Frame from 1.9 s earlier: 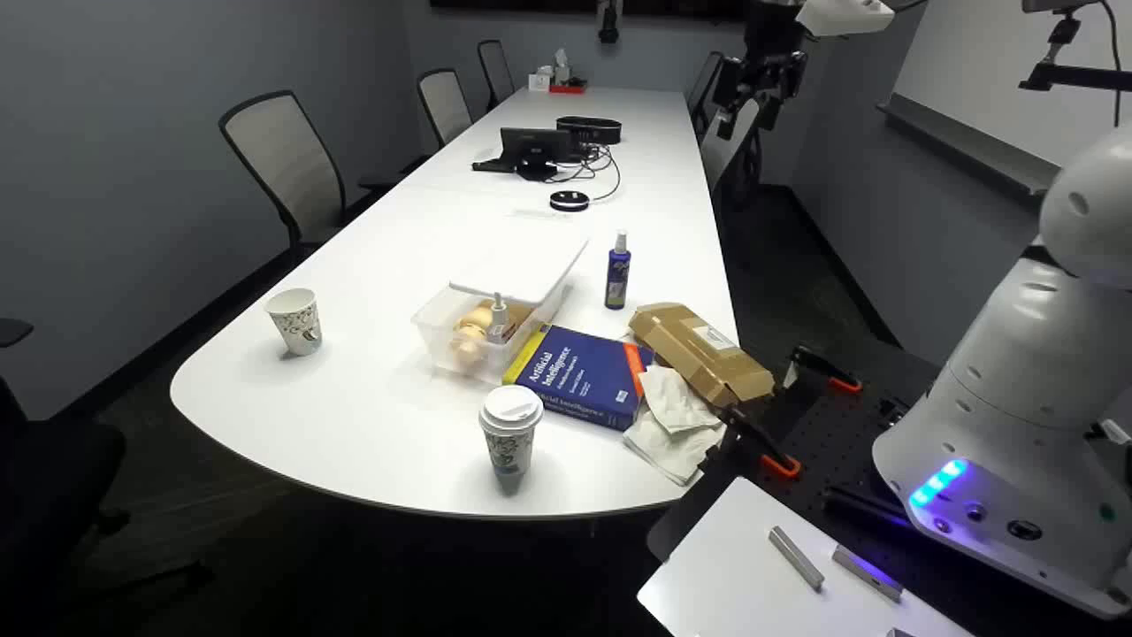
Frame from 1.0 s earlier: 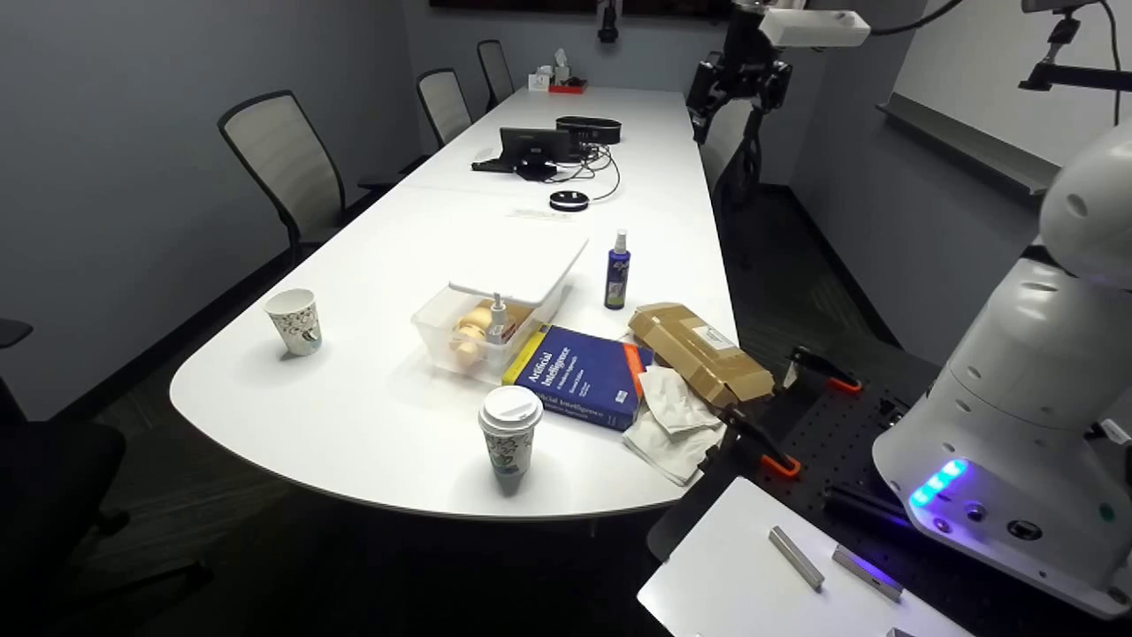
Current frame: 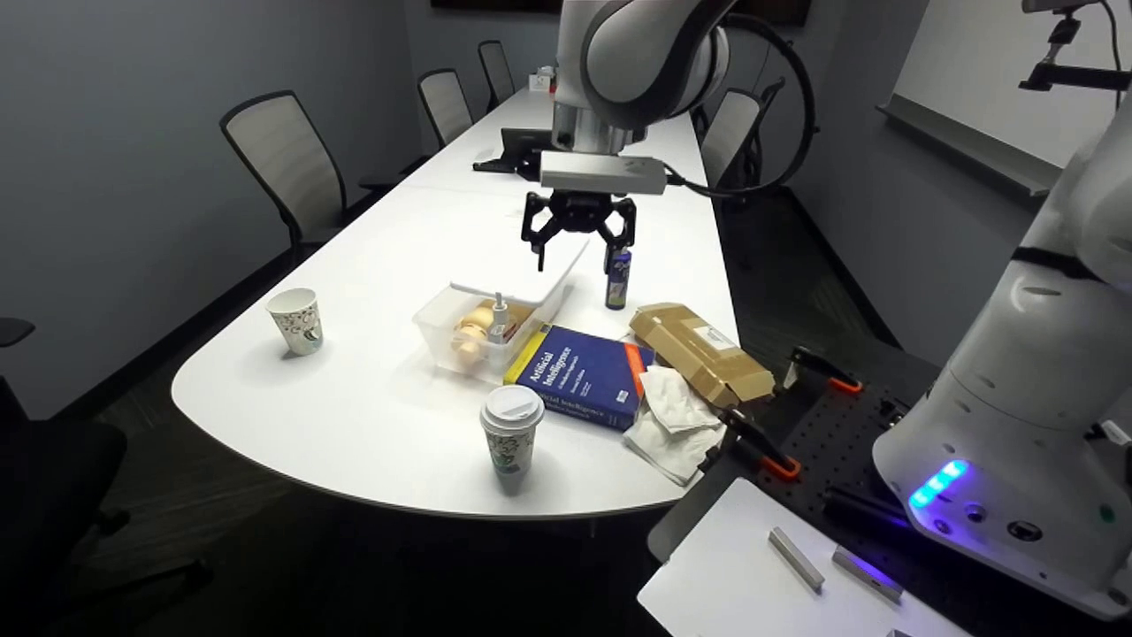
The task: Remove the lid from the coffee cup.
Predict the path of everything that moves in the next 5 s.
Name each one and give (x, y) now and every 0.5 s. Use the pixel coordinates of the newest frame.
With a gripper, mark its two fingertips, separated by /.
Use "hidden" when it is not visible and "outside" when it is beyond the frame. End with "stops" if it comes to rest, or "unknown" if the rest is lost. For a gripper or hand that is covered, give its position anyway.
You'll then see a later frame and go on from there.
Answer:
gripper: (602, 270)/(542, 268) (571, 331)/(509, 326) (568, 342)/(507, 335) (565, 358)/(507, 345) (569, 398)/(511, 378) (572, 418)/(518, 392) (567, 433)/(515, 405) stops

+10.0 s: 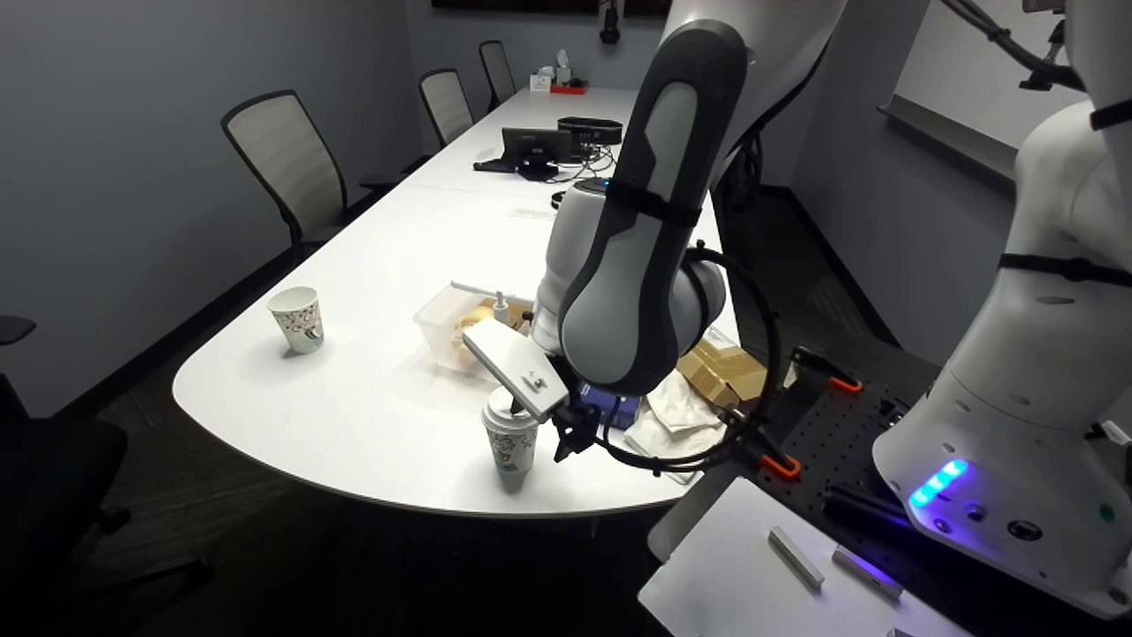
white plastic cup lid: (511, 409) (511, 409) (513, 411) (515, 414) (516, 418) (518, 422) (521, 420) (527, 414) (538, 406) (551, 399) (563, 410)
gripper: (559, 453)/(518, 410) (563, 451)/(523, 409) (562, 453)/(523, 411) (548, 448)/(525, 421) (537, 439)/(533, 434) (537, 436)/(534, 433) (541, 431)/(538, 428) (543, 426)/(541, 423) (558, 417)/(556, 414) (570, 411)/(568, 408) (578, 423)/(576, 420)

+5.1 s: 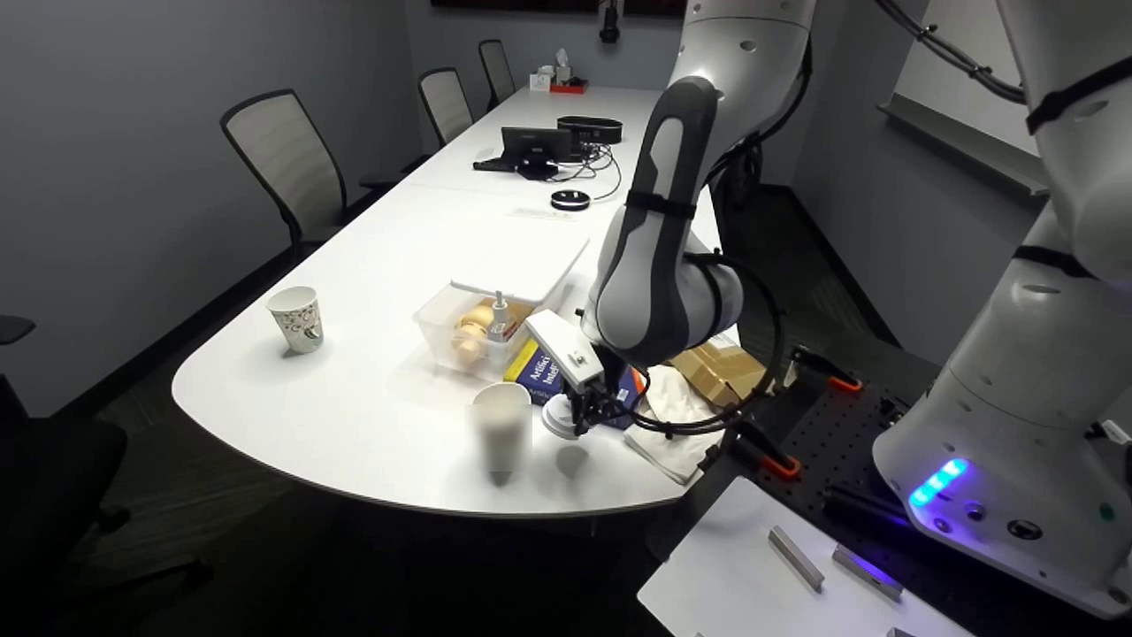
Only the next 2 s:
white plastic cup lid: (566, 416) (563, 444) stops
gripper: (581, 430)/(578, 427) (582, 455)/(574, 445) (583, 457)/(557, 425) (576, 413)/(539, 373) (587, 355)/(545, 321)

